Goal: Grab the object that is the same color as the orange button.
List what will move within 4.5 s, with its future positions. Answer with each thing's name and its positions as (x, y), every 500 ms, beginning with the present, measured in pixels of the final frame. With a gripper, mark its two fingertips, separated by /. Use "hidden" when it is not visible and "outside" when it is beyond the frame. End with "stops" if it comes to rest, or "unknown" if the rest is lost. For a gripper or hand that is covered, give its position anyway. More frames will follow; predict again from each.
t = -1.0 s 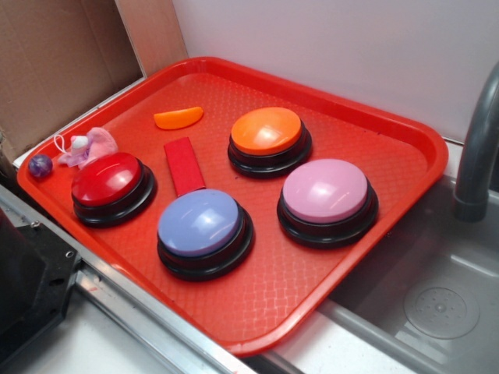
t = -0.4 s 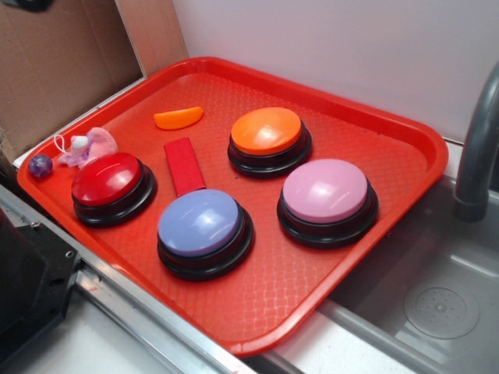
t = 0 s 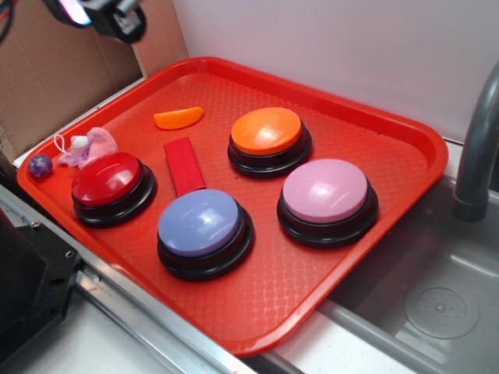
orange toy fruit slice: (179, 118) (179, 118) (179, 118) (176, 120) (174, 121) (173, 122) (172, 122) (172, 106) (175, 70) (179, 30)
robot's right gripper: (91, 24)/(132, 35) (151, 68)/(195, 74) (167, 92)/(209, 99) (177, 104)/(217, 111) (174, 114)/(212, 121) (183, 115)/(204, 120) (185, 115)/(205, 119) (184, 111)/(205, 115) (189, 67)/(211, 69) (195, 13)/(220, 10)

